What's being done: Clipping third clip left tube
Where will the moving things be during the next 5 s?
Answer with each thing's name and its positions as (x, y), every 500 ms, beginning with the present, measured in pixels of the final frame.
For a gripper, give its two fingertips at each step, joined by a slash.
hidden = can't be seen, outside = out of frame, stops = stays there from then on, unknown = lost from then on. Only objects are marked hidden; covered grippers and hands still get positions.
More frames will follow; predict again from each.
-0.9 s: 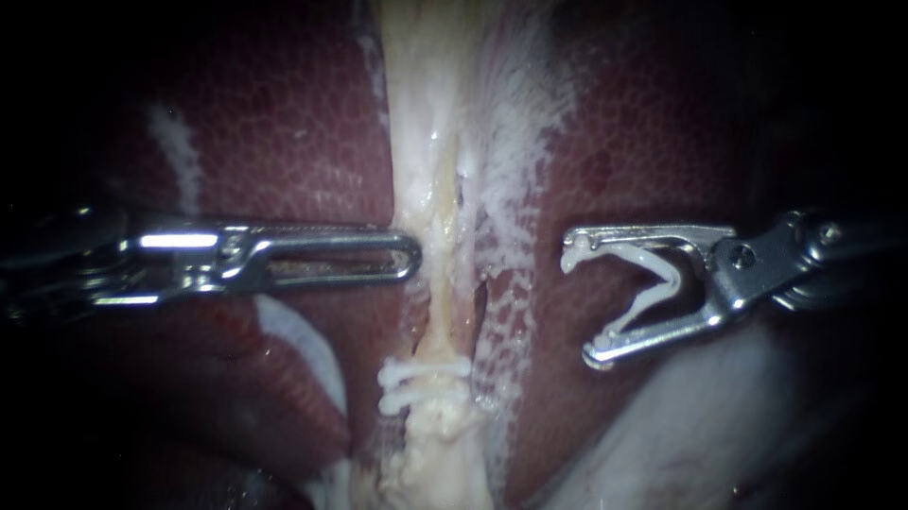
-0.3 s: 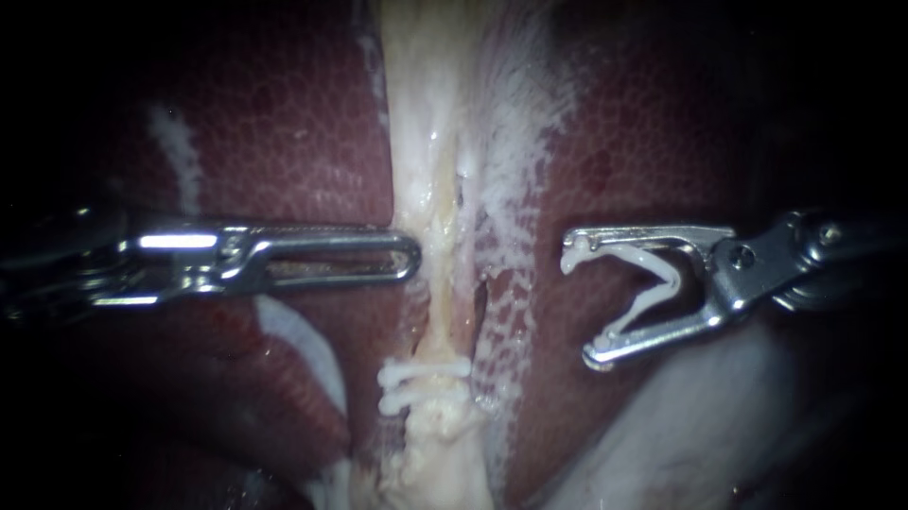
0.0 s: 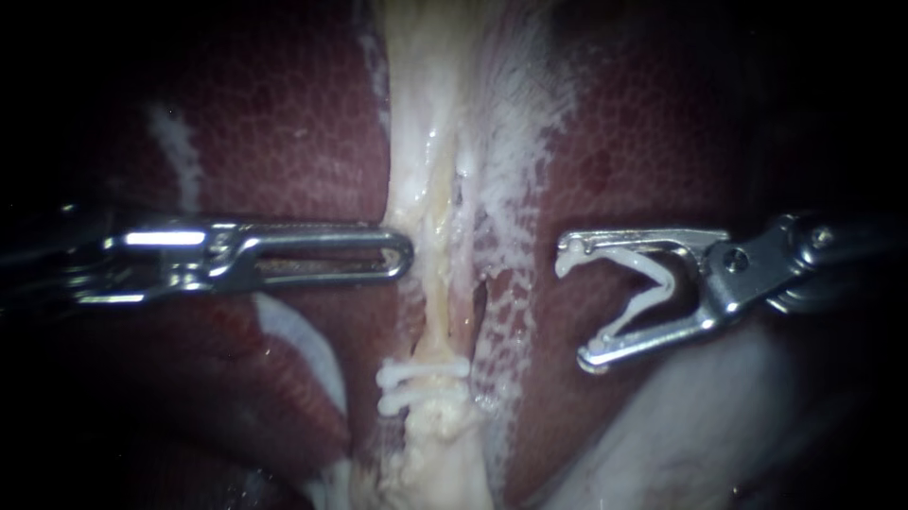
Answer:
white surgical clip: (620, 292) (541, 333) (495, 333) (454, 348) (421, 362) (406, 373) (386, 336) (382, 330) (399, 320) (383, 328) (372, 340)
pale yellow tissue tube: (438, 276) (414, 276) (403, 278) (394, 280) (386, 283) (380, 286) (375, 280) (369, 279) (373, 278) (363, 278) (358, 278)
white surgical clip: (423, 371) (409, 376) (399, 382) (389, 387) (370, 389) (360, 394) (342, 373) (338, 371) (352, 371) (340, 375) (333, 379)
white surgical clip: (421, 397) (412, 401) (403, 406) (394, 411) (378, 414) (369, 418) (356, 399) (352, 397) (363, 397) (354, 400) (347, 404)
left gripper: (413, 251)/(410, 258) (374, 241)/(371, 249) (357, 251)/(354, 258) (350, 255)/(348, 262) (351, 256)/(349, 263) (352, 252)/(349, 259) (350, 258)/(348, 265) (352, 256)/(349, 264) (347, 256)/(344, 264) (344, 255)/(341, 262) (340, 249)/(337, 256)
right gripper: (559, 239)/(580, 364) (486, 282)/(498, 395) (441, 285)/(453, 390) (416, 302)/(411, 405) (380, 321)/(378, 418) (362, 334)/(372, 431) (332, 306)/(353, 397) (328, 303)/(348, 390) (343, 295)/(366, 377) (329, 301)/(349, 386) (316, 309)/(338, 402)

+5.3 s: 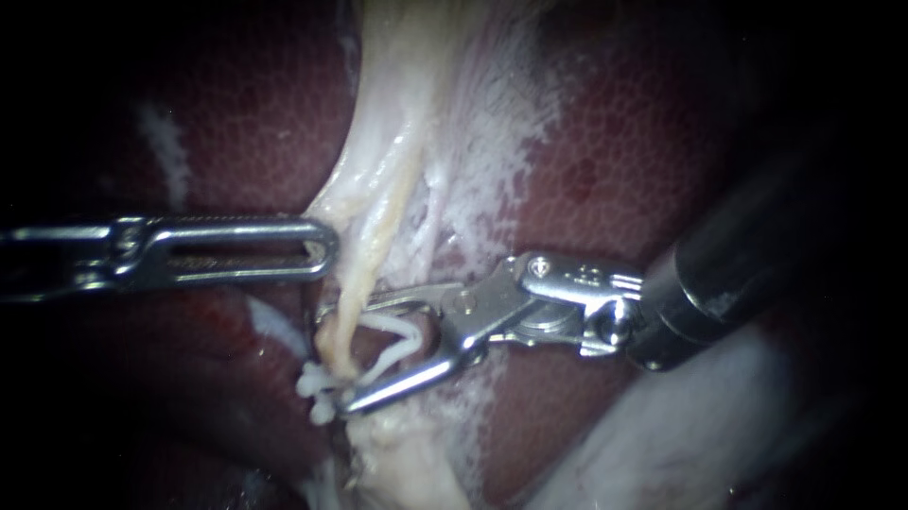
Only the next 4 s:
white surgical clip: (376, 344) (393, 347) (410, 332) (426, 316) (411, 326) (387, 342) (378, 338) (379, 321) (380, 304)
pale yellow tissue tube: (359, 279) (369, 282) (375, 279) (380, 277) (378, 277) (374, 279) (374, 278) (378, 275) (382, 272)
white surgical clip: (336, 380) (348, 384) (361, 379) (375, 374) (374, 377) (370, 382) (373, 379) (380, 371) (387, 363)
white surgical clip: (349, 405) (359, 408) (371, 404) (382, 399) (382, 401) (379, 405) (380, 402) (386, 395) (391, 388)
right gripper: (318, 310)/(342, 408) (335, 317)/(357, 412) (358, 301)/(376, 392) (381, 284)/(394, 372) (363, 295)/(379, 382) (334, 313)/(357, 400) (325, 310)/(346, 392) (329, 292)/(344, 368) (333, 274)/(342, 343)

